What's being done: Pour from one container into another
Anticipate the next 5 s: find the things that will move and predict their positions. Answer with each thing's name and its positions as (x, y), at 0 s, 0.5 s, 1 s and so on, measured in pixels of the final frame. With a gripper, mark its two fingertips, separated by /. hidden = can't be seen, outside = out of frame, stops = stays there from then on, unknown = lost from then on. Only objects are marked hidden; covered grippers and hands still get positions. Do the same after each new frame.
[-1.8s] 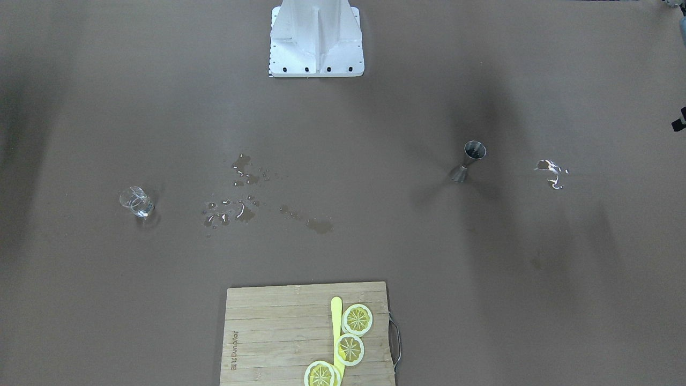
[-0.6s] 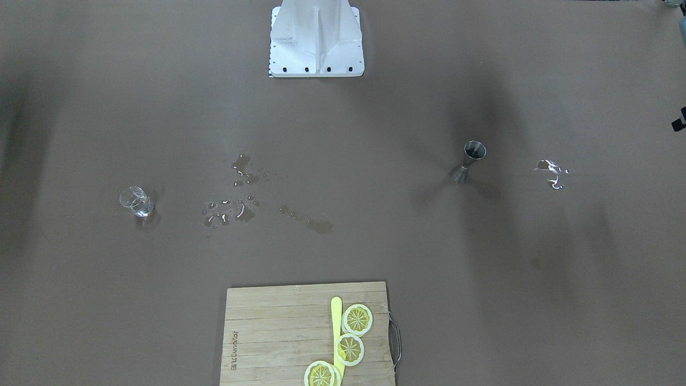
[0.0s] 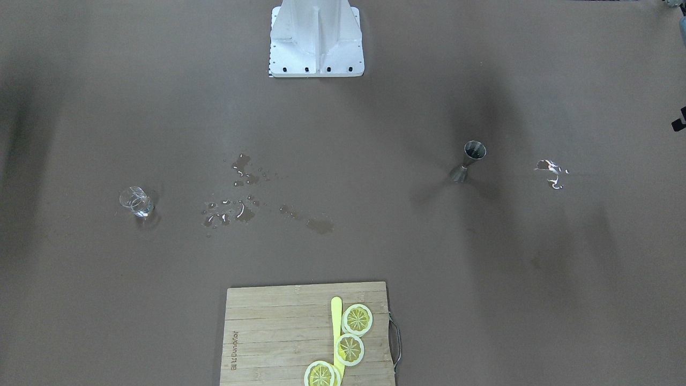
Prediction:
robot's left gripper: outside/(674, 127) outside/(674, 127) outside/(674, 127) outside/(674, 127) outside/(674, 127) outside/(674, 127) outside/(674, 127) outside/(674, 127) outside/(673, 136) (681, 150)/(647, 157) (629, 132)/(592, 140)
robot's right gripper: outside outside outside outside outside outside (13, 175)/outside (53, 170)/(23, 208) (81, 172)/(61, 209) (92, 184)/(75, 220) (96, 187)/(78, 225)

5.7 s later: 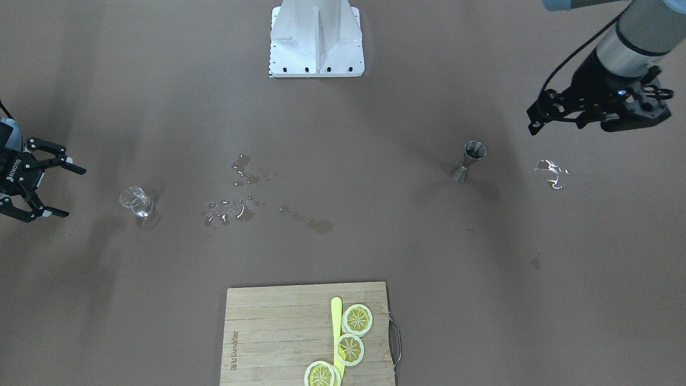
robot's left gripper: (576, 126)/(533, 132) (487, 103)/(450, 112) (480, 85)/(443, 94) (472, 87)/(437, 94) (479, 101)/(445, 108) (493, 113)/(459, 122) (482, 121)/(452, 131) (478, 131)/(447, 140) (479, 142)/(447, 151) (483, 150)/(451, 159) (478, 155)/(447, 164)
robot's right gripper: (85, 175)/(69, 214) (84, 173)/(69, 212) (102, 174)/(90, 210) (120, 175)/(110, 209) (125, 183)/(115, 218) (128, 187)/(118, 221) (132, 189)/(122, 224) (136, 187)/(126, 223) (141, 186)/(133, 221) stops

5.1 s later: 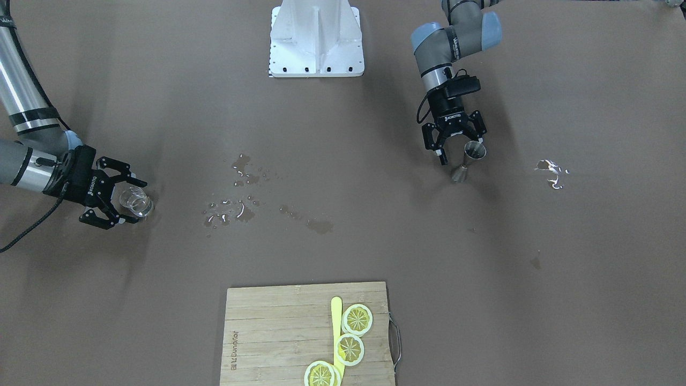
small clear glass cup: (137, 202) (137, 202) (137, 202) (137, 202) (138, 202) (138, 202) (132, 204) (118, 210) (106, 216) (96, 222) (86, 228)
steel jigger: (468, 162) (468, 162) (468, 162) (469, 162) (472, 160) (475, 158) (472, 158) (462, 160) (442, 160) (412, 158) (383, 157)
robot's left gripper: (478, 156)/(447, 165) (480, 158)/(451, 166) (480, 164)/(460, 170) (479, 167)/(463, 172) (480, 169)/(466, 174) (479, 170)/(471, 173) (490, 171)/(482, 174) (487, 175)/(478, 177) (434, 180)/(424, 180) (399, 173)/(389, 171) (380, 174)/(371, 171)
robot's right gripper: (146, 187)/(138, 220) (146, 187)/(139, 220) (149, 190)/(141, 220) (151, 194)/(144, 220) (152, 198)/(147, 216) (153, 197)/(148, 216) (147, 200)/(142, 218) (135, 206)/(127, 225) (129, 212)/(121, 232) (124, 219)/(114, 240) (110, 228)/(97, 250)

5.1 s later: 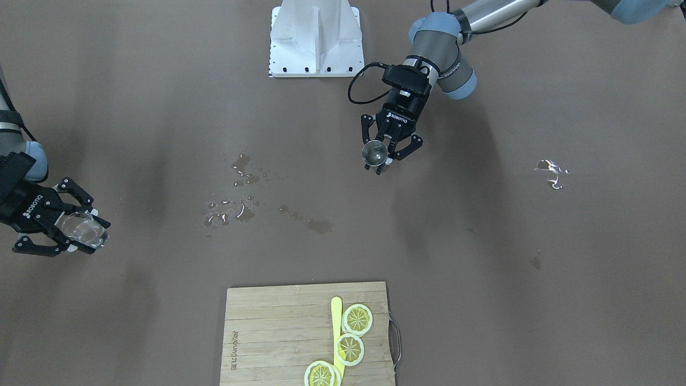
small clear glass cup: (84, 229) (82, 230) (81, 230) (84, 227) (88, 224) (104, 215) (130, 201) (155, 187) (180, 176) (205, 166) (222, 159)
steel jigger: (376, 157) (360, 157) (345, 156) (337, 150) (330, 144) (318, 147) (304, 156) (289, 165) stops
robot's left gripper: (377, 175)/(368, 171) (355, 171)/(347, 166) (343, 173)/(335, 167) (336, 170)/(329, 164) (327, 160)/(320, 154) (322, 161)/(315, 155) (298, 173)/(292, 167) (285, 182)/(279, 176) stops
robot's right gripper: (109, 228)/(95, 250) (107, 229)/(94, 251) (105, 229)/(92, 251) (101, 229)/(87, 250) (107, 226)/(92, 248) (127, 212)/(112, 236) (160, 194)/(146, 217) (180, 185)/(169, 207) (193, 187)/(185, 209) (218, 175)/(212, 196) (232, 164)/(228, 184)

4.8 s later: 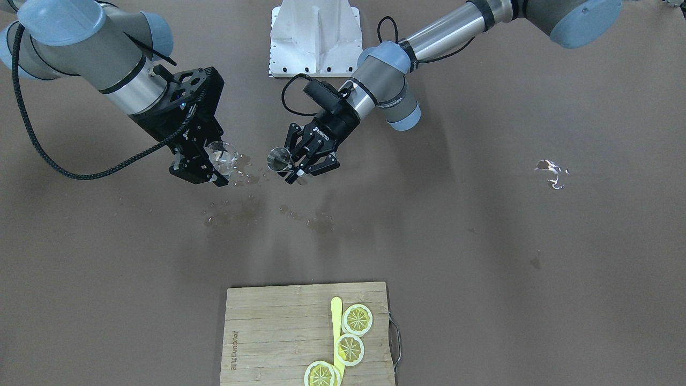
small clear glass cup: (221, 159) (225, 159) (229, 159) (233, 159) (240, 157) (244, 157) (246, 157) stops
robot's right gripper: (230, 164)/(225, 184) (234, 165)/(231, 185) (236, 164)/(234, 184) (238, 165)/(236, 185) (244, 162)/(242, 182) stops

